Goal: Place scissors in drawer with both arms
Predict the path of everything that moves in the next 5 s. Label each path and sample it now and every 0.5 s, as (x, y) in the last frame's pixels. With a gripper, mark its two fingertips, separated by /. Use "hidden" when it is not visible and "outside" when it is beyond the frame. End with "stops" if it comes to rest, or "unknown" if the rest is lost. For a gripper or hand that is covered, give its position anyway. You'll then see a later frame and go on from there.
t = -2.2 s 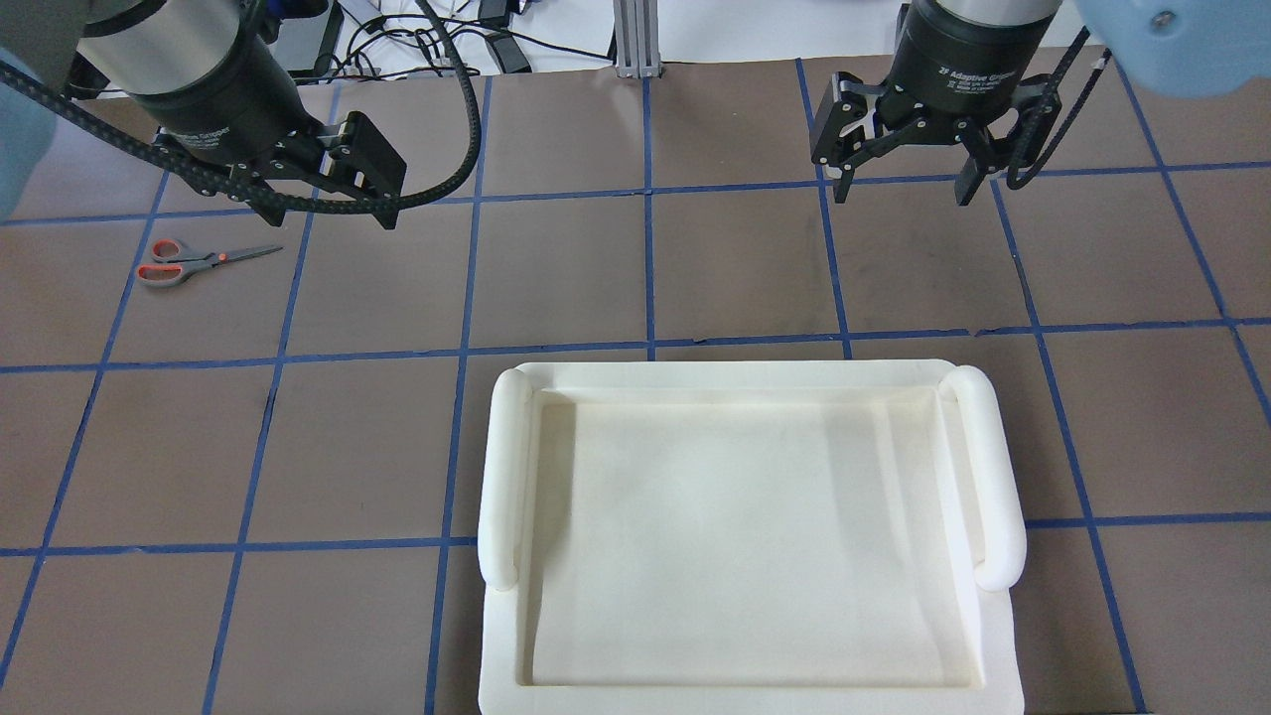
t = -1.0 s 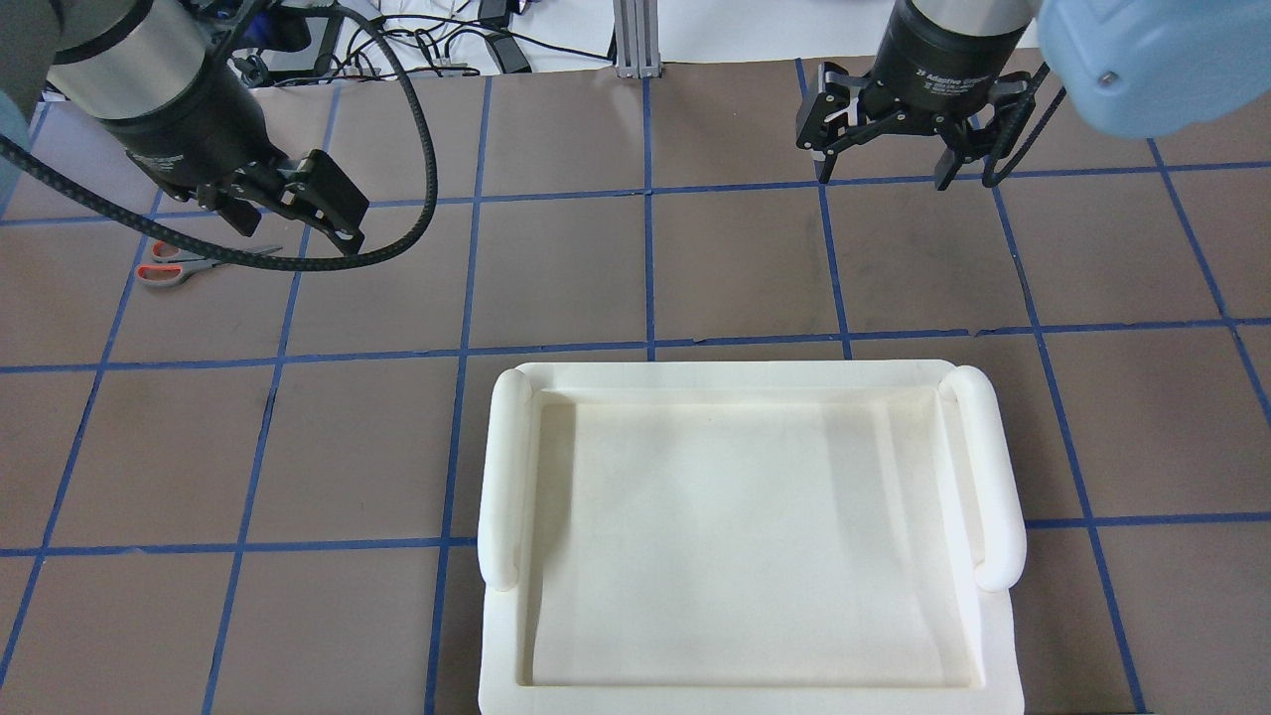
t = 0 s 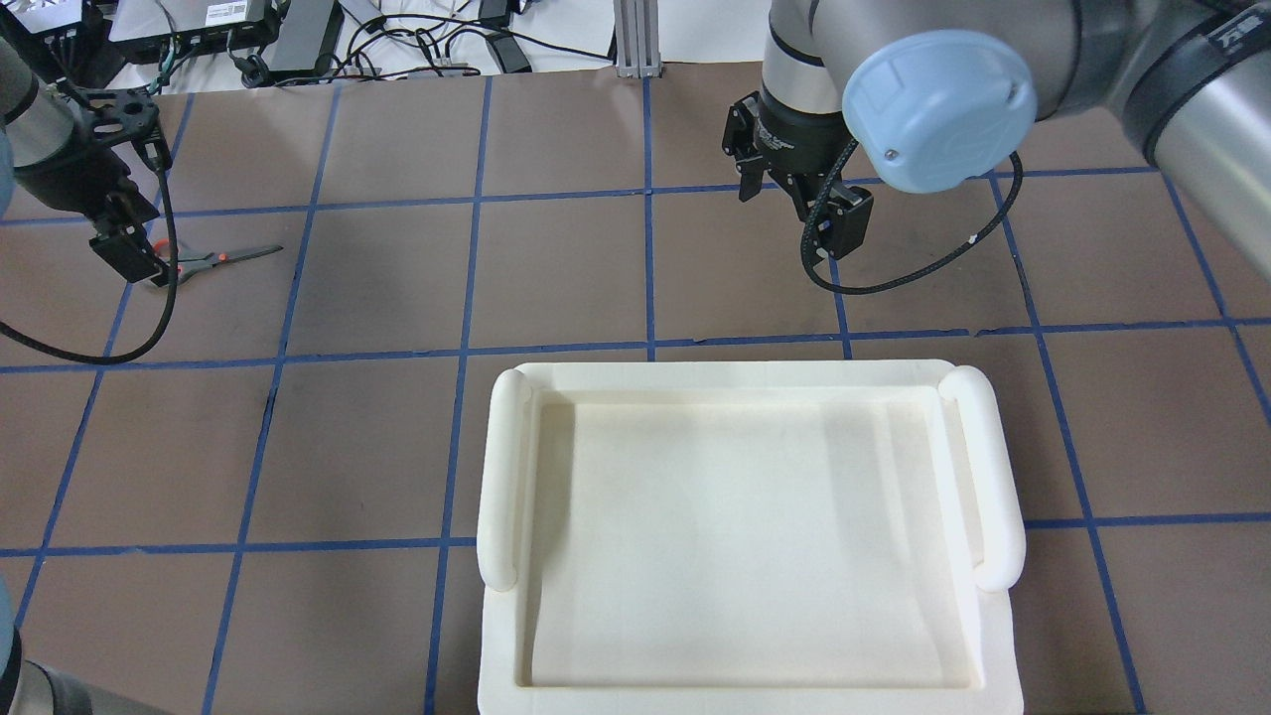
robot's left gripper: (165, 219)/(165, 280) (189, 222)/(175, 280) (201, 235)/(185, 290) (207, 247)/(190, 301) (207, 252)/(192, 299) (208, 253)/(193, 298) (208, 257)/(196, 295) (208, 264)/(201, 287) (209, 263)/(202, 285) (210, 254)/(203, 276) (219, 237)/(210, 259)
robot's right gripper: (736, 214)/(787, 276) (700, 254)/(730, 318) (694, 283)/(709, 346) (701, 304)/(711, 366) (699, 315)/(708, 375) (698, 332)/(706, 390) (698, 342)/(706, 398) (698, 347)/(707, 402) (697, 351)/(707, 405) (693, 345)/(707, 399) (685, 323)/(705, 378)

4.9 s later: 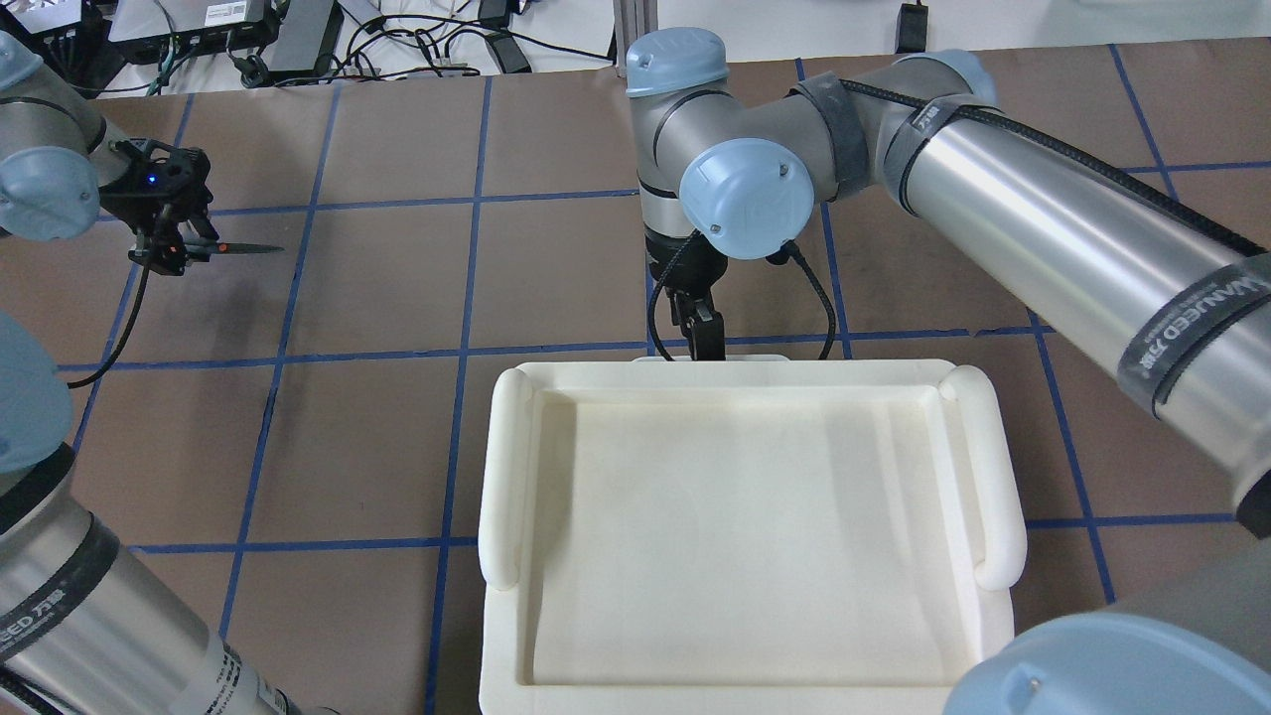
orange-handled scissors: (195, 246) (195, 232) (195, 227) (219, 212) (240, 212) (257, 226) stops
wooden drawer with white handle: (717, 461) (715, 445) (712, 433) (709, 410) (711, 398) (714, 385) (713, 373) (711, 366) (709, 360) (710, 351) (711, 343)
robot's left gripper: (218, 242)/(210, 264) (219, 226)/(209, 249) (226, 217)/(214, 241) (240, 205)/(226, 230) (262, 210)/(248, 236) (276, 225)/(261, 253) stops
robot's right gripper: (687, 329)/(706, 383) (681, 311)/(704, 366) (675, 289)/(699, 343) (674, 272)/(699, 325) (675, 259)/(700, 310) (680, 247)/(707, 298) (678, 235)/(705, 286) (675, 230)/(703, 280) (673, 223)/(700, 273) (676, 218)/(704, 268) (676, 206)/(704, 255)

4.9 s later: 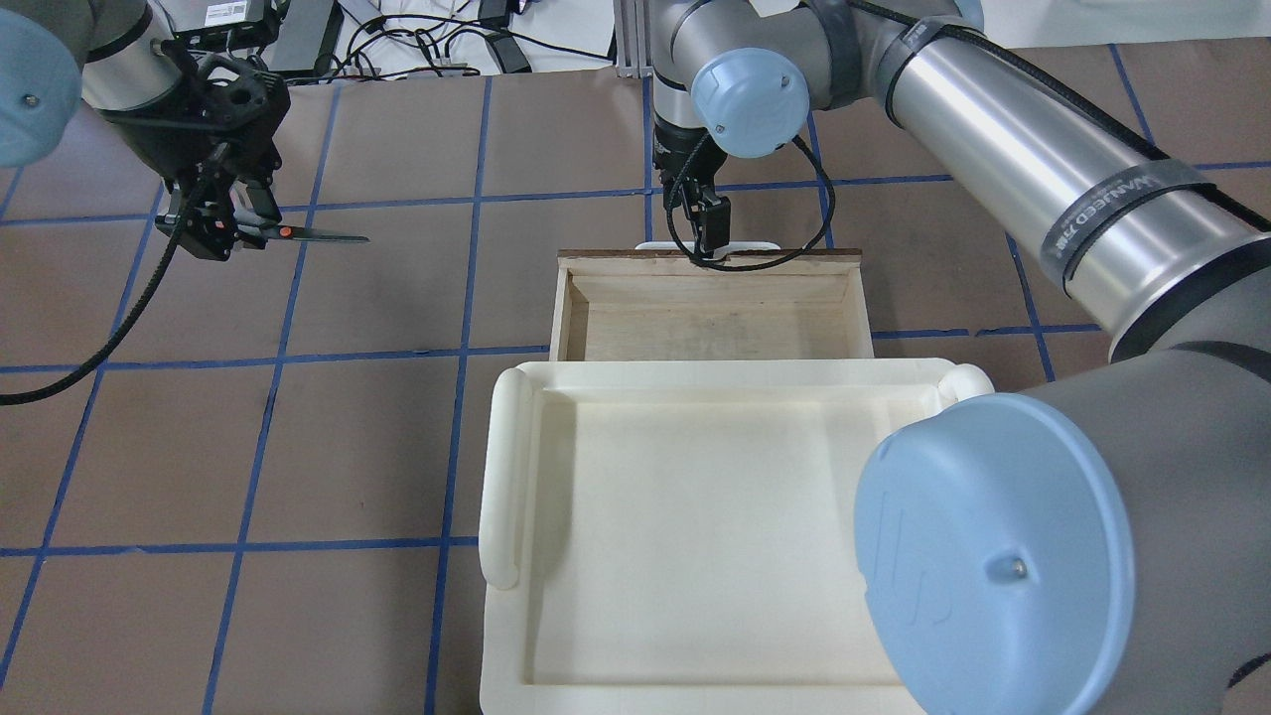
orange-handled scissors: (264, 232) (266, 232) (293, 235) (392, 258) (491, 274) (579, 268) (636, 281) (659, 300) (665, 320) (667, 325) (669, 341)
robot's left gripper: (278, 226)/(263, 254) (280, 227)/(265, 254) (309, 229)/(294, 258) (404, 251)/(392, 282) (537, 277)/(527, 309) (604, 262)/(599, 293) (652, 273)/(648, 303) (676, 303)/(672, 332) (677, 318)/(674, 346) (679, 323)/(678, 351) (680, 340)/(679, 367)
robot's right gripper: (676, 208)/(704, 257) (677, 204)/(705, 253) (688, 183)/(723, 235) (767, 129)/(831, 177) (867, 118)/(959, 154) (870, 102)/(980, 122) (862, 107)/(975, 125) (869, 117)/(985, 136) (868, 117)/(986, 128) stops

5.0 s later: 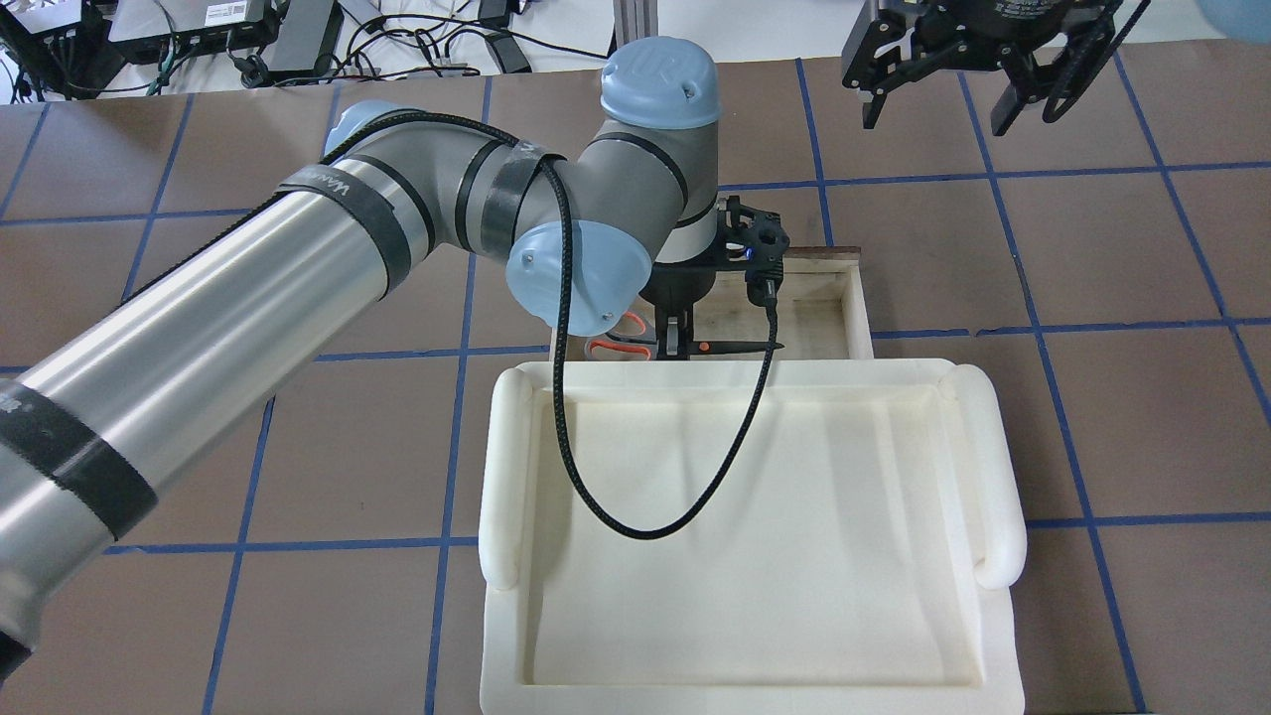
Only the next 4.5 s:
robot's left gripper: (680, 340)/(679, 368) (680, 350)/(679, 378) (681, 345)/(680, 386) (684, 303)/(683, 372) (622, 207)/(635, 283) (470, 156)/(521, 223) (352, 176)/(454, 195) (276, 194)/(385, 198) (277, 208)/(386, 201) (270, 213)/(380, 204)
robot's right gripper: (872, 119)/(990, 126) (873, 119)/(991, 127) (871, 122)/(990, 130) (860, 154)/(976, 154) (858, 179)/(972, 176) (859, 183)/(972, 181) (859, 182)/(973, 180) (859, 182)/(972, 180) (861, 186)/(974, 183) (876, 200)/(991, 194)

